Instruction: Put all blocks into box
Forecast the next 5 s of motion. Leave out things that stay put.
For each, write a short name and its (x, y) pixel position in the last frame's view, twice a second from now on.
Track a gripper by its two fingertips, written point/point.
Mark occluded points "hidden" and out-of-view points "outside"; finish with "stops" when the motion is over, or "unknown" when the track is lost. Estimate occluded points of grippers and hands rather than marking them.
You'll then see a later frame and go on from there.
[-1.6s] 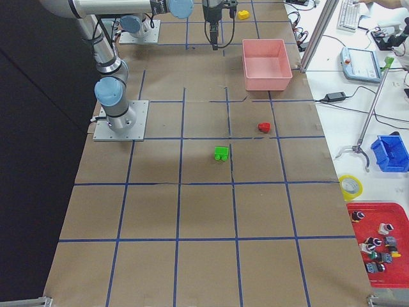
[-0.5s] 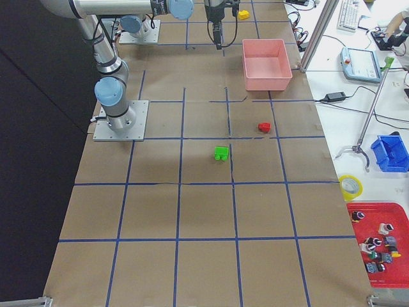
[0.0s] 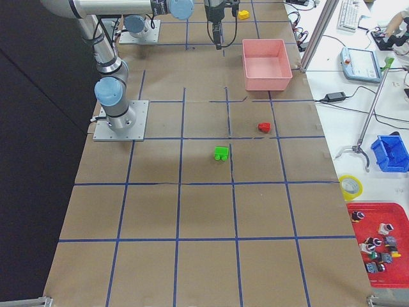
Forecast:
robot's left gripper: outside outside outside outside outside outside/(215, 4) (214, 3)/(216, 8) (214, 5)/(216, 10) (215, 7)/(217, 11) stops
robot's right gripper: (220, 37)/(220, 50) (221, 38)/(221, 51) (224, 45)/(223, 58) (227, 55)/(226, 68) (228, 68)/(226, 83) (220, 94)/(214, 110) (223, 116)/(220, 132) (230, 133)/(229, 149) (226, 138)/(225, 154) (222, 141)/(222, 157) (221, 144)/(220, 160)

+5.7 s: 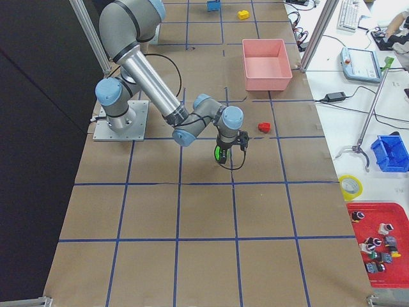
green block: (221, 153) (221, 153) (221, 153) (225, 151) (229, 149) (242, 133) (256, 116) (263, 97) hidden hidden hidden
blue block: (213, 6) hidden hidden hidden (255, 6) (258, 23) (260, 40) hidden hidden (269, 60) (269, 60)
robot's left gripper: (219, 7)/(219, 7) outside outside outside (258, 5)/(258, 5) (264, 30)/(265, 30) (267, 38)/(267, 40) (270, 28)/(273, 35) (268, 2)/(273, 8) outside outside
robot's right gripper: (221, 146)/(220, 162) (220, 147)/(219, 162) (219, 150)/(218, 162) (219, 151)/(219, 161) (225, 147)/(225, 158) (241, 133)/(242, 144) (254, 113)/(256, 124) (260, 92)/(262, 103) (265, 63)/(265, 74) (266, 44)/(265, 54) (266, 42)/(266, 52)

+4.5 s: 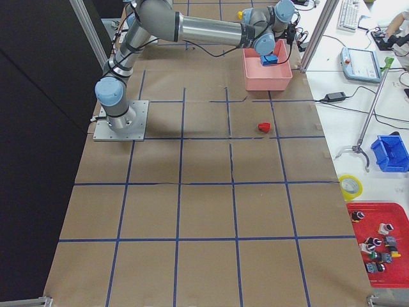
yellow block: (243, 15) (243, 15) (243, 15) (243, 15) (243, 15) (243, 15) (243, 15) (243, 15) (244, 13) (246, 8) (248, 2)
robot's left gripper: outside outside outside (240, 3)/(246, 8) (239, 8)/(245, 14) (241, 9)/(246, 15) (240, 12)/(246, 18) (241, 13)/(247, 19) (242, 15)/(246, 19) (242, 14)/(246, 18) (246, 5)/(249, 8)
robot's right gripper: (266, 44)/(265, 54) (266, 42)/(266, 52) (266, 40)/(265, 55) (268, 47)/(269, 61) (265, 56)/(266, 70) (267, 78)/(268, 93) (262, 105)/(264, 118) (259, 117)/(261, 129) (262, 118)/(263, 130) stops

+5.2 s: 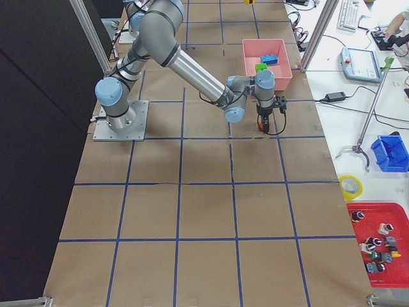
red block: (264, 127) (264, 127) (265, 126) (267, 120) (266, 107) (263, 83) hidden hidden hidden hidden hidden
yellow block: (249, 1) (262, 2) (268, 27) (268, 43) hidden hidden (267, 58) stops
robot's left gripper: (249, 2)/(251, 6) (262, 4)/(264, 8) (268, 26)/(270, 31) (269, 43)/(270, 48) (270, 34)/(272, 42) (262, 9)/(262, 18) outside outside outside stops
robot's right gripper: (264, 120)/(265, 133) (265, 122)/(266, 134) (266, 125)/(267, 130) (270, 119)/(271, 124) (268, 107)/(269, 112) (265, 83)/(265, 89) (263, 56)/(261, 61) (265, 49)/(263, 55) (270, 45)/(265, 57) (272, 45)/(267, 59) (260, 41)/(260, 53)

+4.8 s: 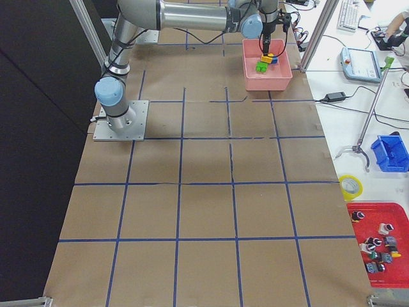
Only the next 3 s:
robot's right gripper: (267, 43)/(265, 56) (242, 37)/(242, 50) (216, 42)/(215, 55) stops

